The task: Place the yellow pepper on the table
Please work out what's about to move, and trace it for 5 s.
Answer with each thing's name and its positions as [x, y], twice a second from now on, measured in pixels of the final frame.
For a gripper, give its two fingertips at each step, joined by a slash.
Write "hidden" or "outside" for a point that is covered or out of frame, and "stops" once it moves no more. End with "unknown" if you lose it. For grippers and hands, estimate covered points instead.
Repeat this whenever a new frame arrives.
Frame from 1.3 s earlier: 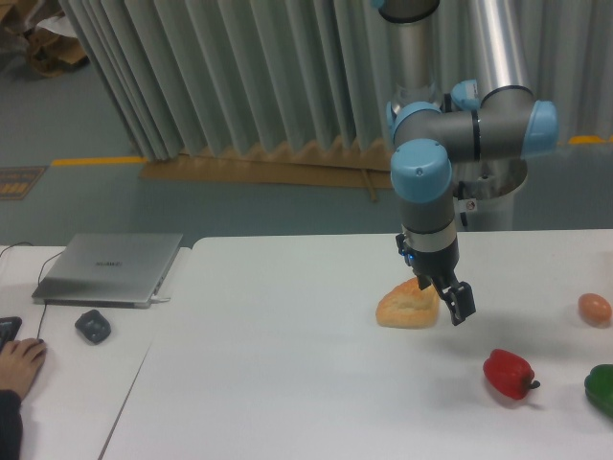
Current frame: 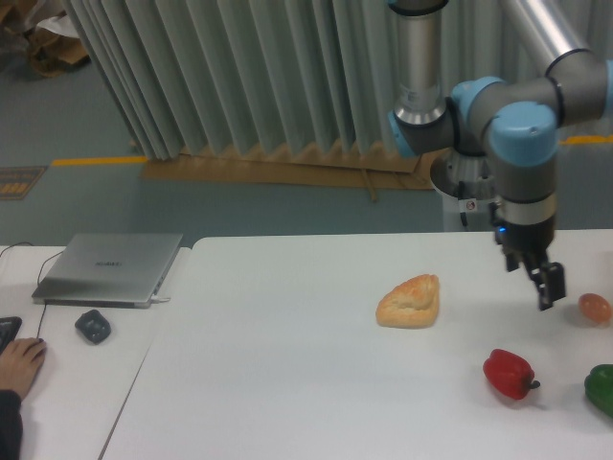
robot gripper: [546, 306]/[512, 267] [589, 296]/[558, 257] outside outside outside outside outside outside outside outside outside

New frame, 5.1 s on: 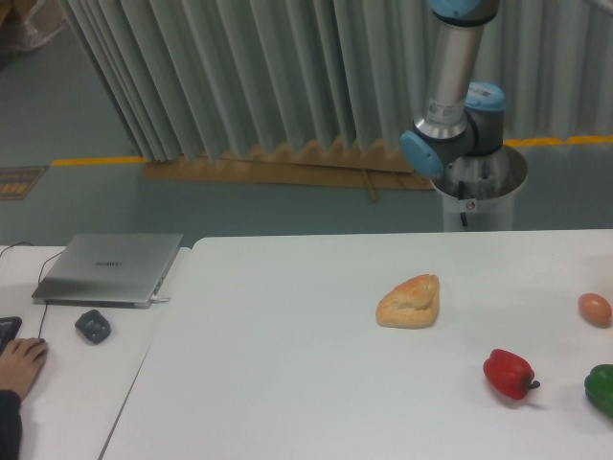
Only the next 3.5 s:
yellow bell pepper: hidden [587, 263] [561, 282] [551, 307] [547, 320] [549, 340] [561, 364] [562, 366]
robot gripper: outside [604, 273]/[583, 241] [577, 291]/[554, 258] [563, 316]/[538, 284] [558, 328]/[532, 297] [560, 330]/[530, 297] [558, 328]/[525, 289] [534, 294]/[504, 254]

